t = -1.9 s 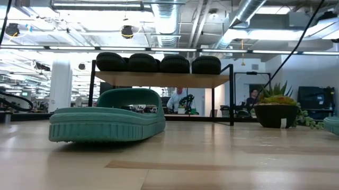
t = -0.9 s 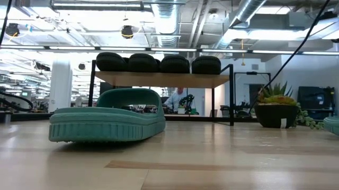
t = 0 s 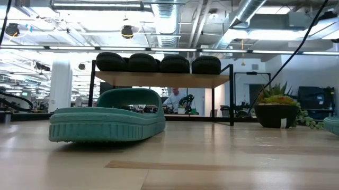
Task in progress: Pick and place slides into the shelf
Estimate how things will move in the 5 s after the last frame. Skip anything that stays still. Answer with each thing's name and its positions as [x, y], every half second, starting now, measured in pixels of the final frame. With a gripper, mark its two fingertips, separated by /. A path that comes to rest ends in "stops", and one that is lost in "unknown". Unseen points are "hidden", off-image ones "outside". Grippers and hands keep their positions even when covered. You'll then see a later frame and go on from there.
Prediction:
green slide sandal: [334, 126] [331, 119] [325, 110] [313, 90] [299, 69] [281, 52] [256, 55] [226, 75] [212, 85] [201, 91] [199, 96]
robot's right gripper: outside outside outside outside [301, 43]/[301, 43] [259, 48]/[259, 48] [227, 57]/[227, 57] [211, 73]/[211, 72] [200, 82]/[200, 82] [193, 86]/[193, 86] [193, 89]/[193, 88]

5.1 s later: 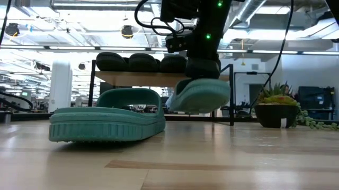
green slide sandal: [199, 97] [200, 104] [203, 112] [201, 116] stops
robot's right gripper: [193, 89]/[193, 88] [195, 93]/[195, 92] [196, 98]/[196, 96] [194, 93]/[194, 91] [196, 88]/[195, 87] [203, 68]/[201, 68] [201, 71]/[200, 72] [221, 95]/[221, 95] [214, 103]/[214, 103] [207, 103]/[207, 103] [205, 103]/[203, 103]

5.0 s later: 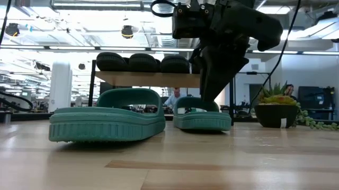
green slide sandal: [201, 116] [201, 117] [199, 115] [193, 115] [189, 113] stops
robot's right gripper: [205, 103]/[202, 103] [214, 123]/[211, 121] [211, 122]/[209, 120] [203, 121]/[202, 119] [194, 116]/[194, 115] [195, 115]/[196, 114] [191, 114]/[192, 113] [199, 110]/[198, 109] [192, 109]/[190, 107] [187, 110]/[186, 109] [188, 110]/[187, 109]

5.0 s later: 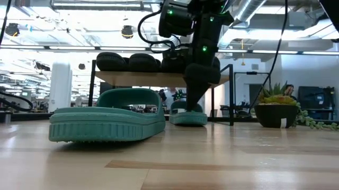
robot's right gripper: [188, 110]/[187, 109] [193, 116]/[192, 114] [190, 115]/[189, 113] [185, 114]/[185, 112] [184, 114]/[184, 112] [187, 114]/[187, 113] [186, 121]/[186, 119] [183, 118]/[183, 117] [180, 117]/[180, 117] [175, 105]/[175, 105] [167, 87]/[167, 87]

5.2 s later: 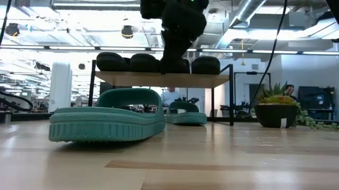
robot's left gripper: outside outside outside outside outside outside outside [122, 3]/[122, 1] [147, 56]/[145, 62] [130, 75]/[128, 81] [131, 92]/[131, 96]
robot's right gripper: [162, 75]/[162, 75] [164, 61]/[164, 61] [162, 41]/[162, 44] [154, 29]/[155, 33] [142, 40]/[146, 41] [133, 61]/[138, 60] outside outside outside outside outside

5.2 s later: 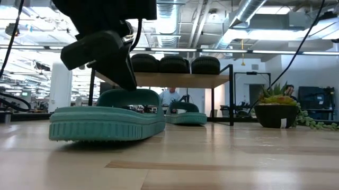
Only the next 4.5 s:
green slide sandal: [111, 117] [118, 114] [137, 107] [147, 105] [149, 109] [149, 115] stops
robot's left gripper: [135, 87]/[135, 92] [135, 94]/[135, 95] [144, 88]/[144, 88] [147, 86]/[147, 86] [154, 86]/[154, 87] [153, 89]/[153, 93] [154, 86]/[155, 91] [152, 96]/[152, 99] [149, 112]/[148, 116] [148, 111]/[148, 116]

